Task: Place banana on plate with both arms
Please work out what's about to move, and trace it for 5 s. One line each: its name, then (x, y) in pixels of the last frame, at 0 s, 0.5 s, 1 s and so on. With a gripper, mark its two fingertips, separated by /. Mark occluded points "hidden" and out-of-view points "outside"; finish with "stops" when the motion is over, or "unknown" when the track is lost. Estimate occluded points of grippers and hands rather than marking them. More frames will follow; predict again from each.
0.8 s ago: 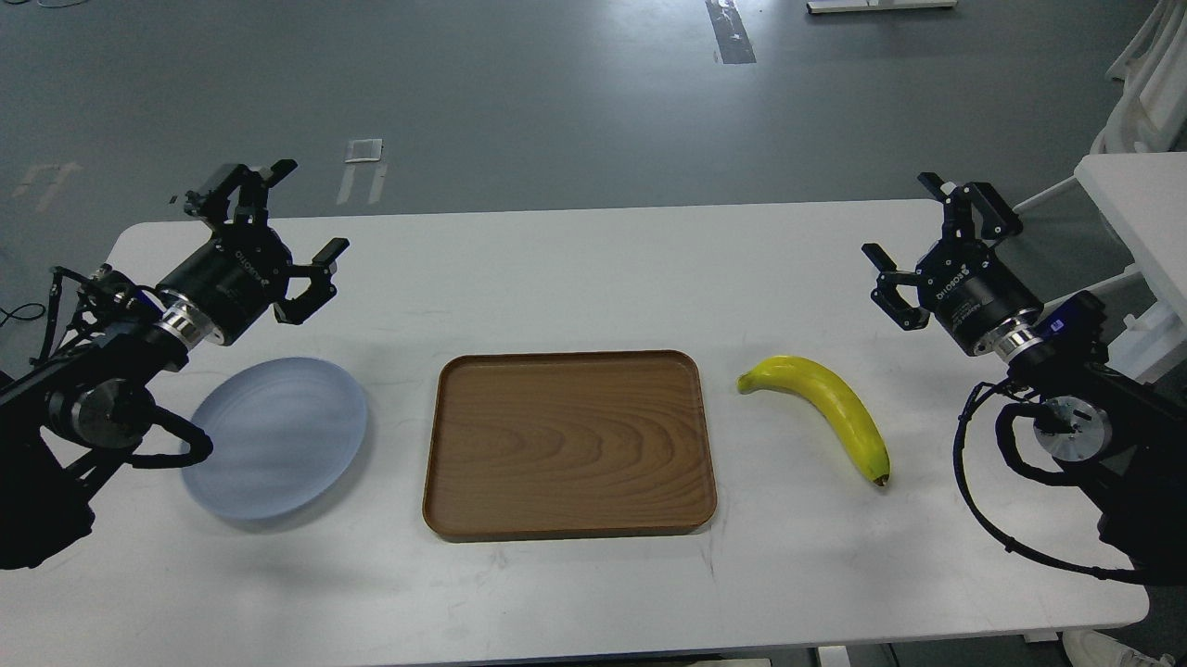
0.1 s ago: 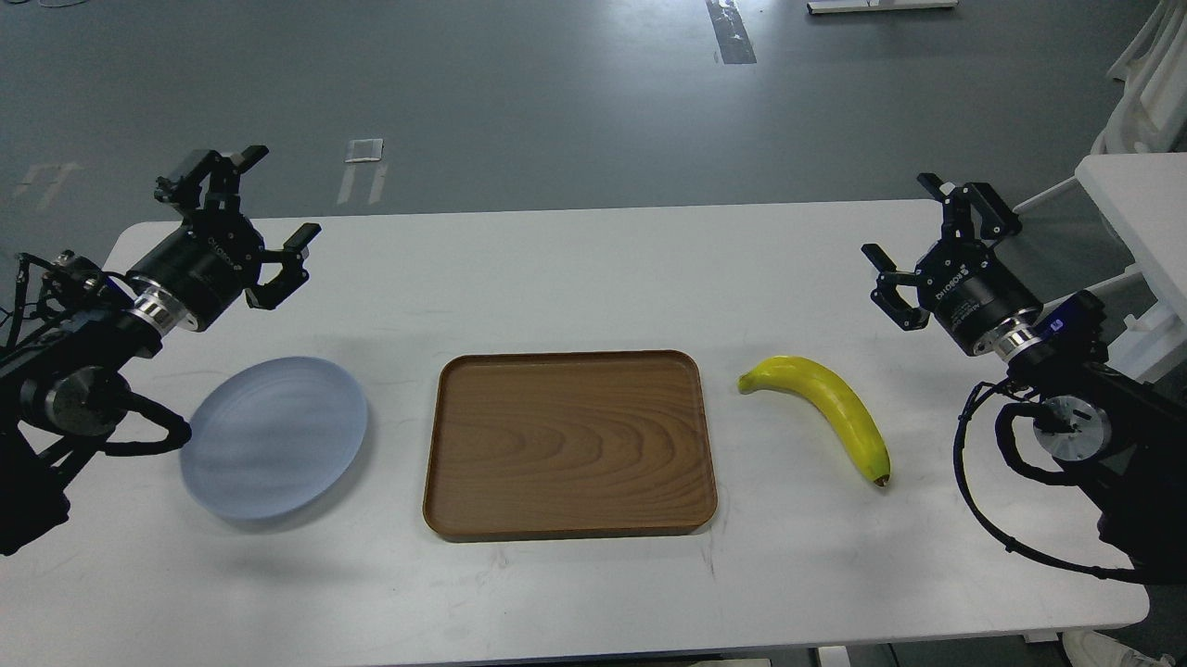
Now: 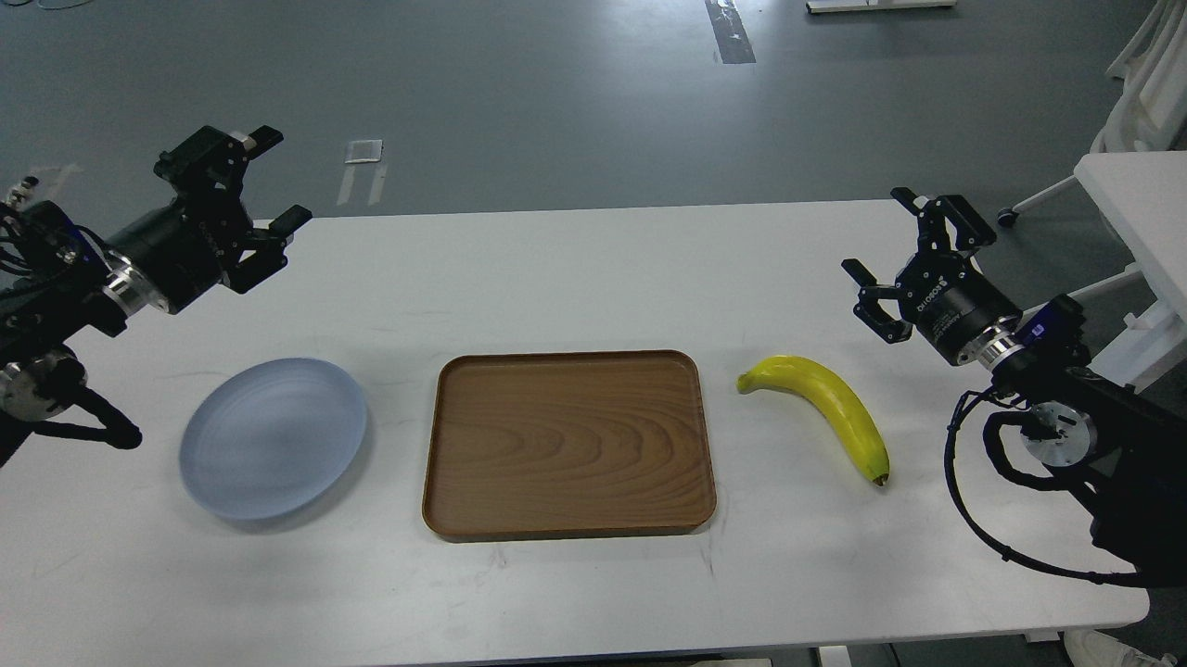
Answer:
light blue plate: (275, 439) (275, 439) (275, 439) (277, 435) (282, 423) (362, 375) (517, 373) (580, 416) (583, 431) stops
robot's left gripper: (266, 136)/(306, 210) (350, 289)/(301, 288) (243, 394)/(180, 376) (226, 427)/(186, 419) (207, 421)/(207, 421) (254, 320)/(254, 320) (484, 309)/(484, 309) (534, 362)/(534, 362) (540, 382)/(516, 369) (574, 263)/(530, 283) (342, 25)/(377, 107)
robot's right gripper: (914, 183)/(863, 248) (868, 180)/(823, 247) (866, 179)/(821, 246) (865, 180)/(821, 247) (864, 180)/(820, 247) (869, 173)/(824, 241) (876, 176)/(831, 243) (878, 179)/(833, 246) (879, 180)/(833, 247) (881, 165)/(835, 234) (785, 162)/(802, 216)

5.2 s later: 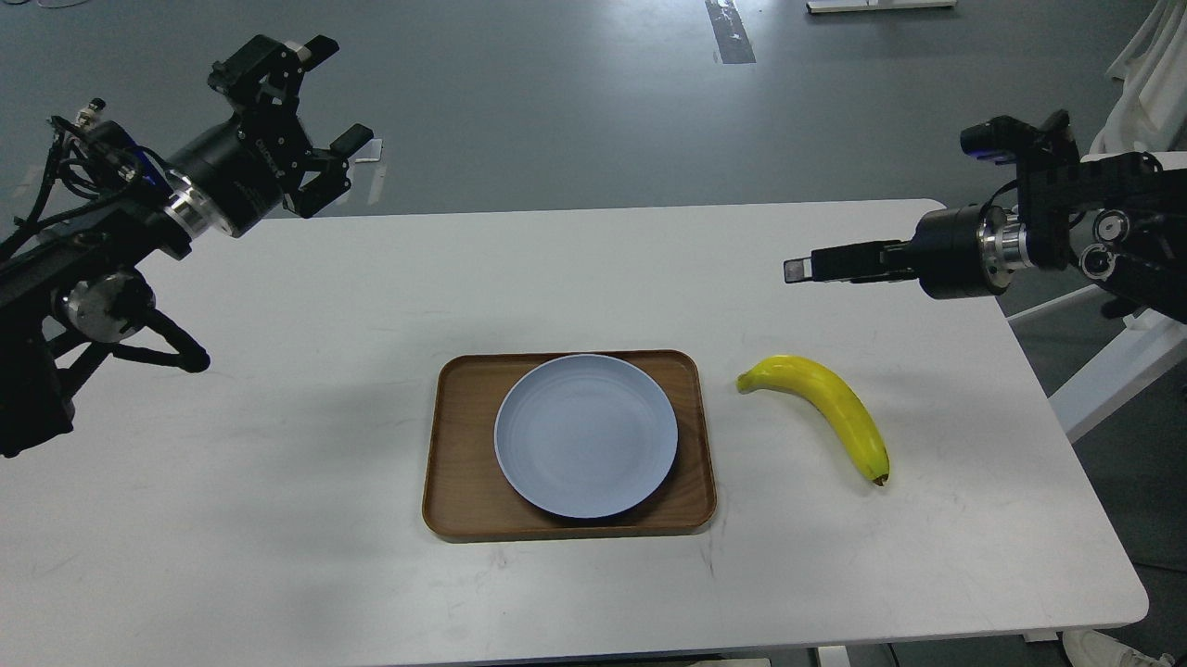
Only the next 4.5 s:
yellow banana: (829, 406) (829, 406) (829, 406) (834, 384) (847, 327) (685, 347) (615, 386) (601, 407) (595, 415) (595, 415)
robot's left gripper: (324, 36)/(361, 117) (324, 36)/(361, 117) (308, 31)/(347, 113) (307, 30)/(345, 112) (300, 21)/(342, 104) (299, 18)/(341, 102) (295, 19)/(337, 102) (283, 17)/(325, 100) (281, 16)/(324, 99) (288, 75)/(338, 151)
robot's right gripper: (784, 257)/(833, 264) (835, 377)/(888, 348) (815, 405)/(864, 373) (833, 415)/(841, 410) (857, 353)/(860, 352) (698, 342)/(701, 341) (620, 405)/(628, 401) (598, 425)/(634, 403) (599, 304)/(652, 302) (770, 144)/(752, 214)

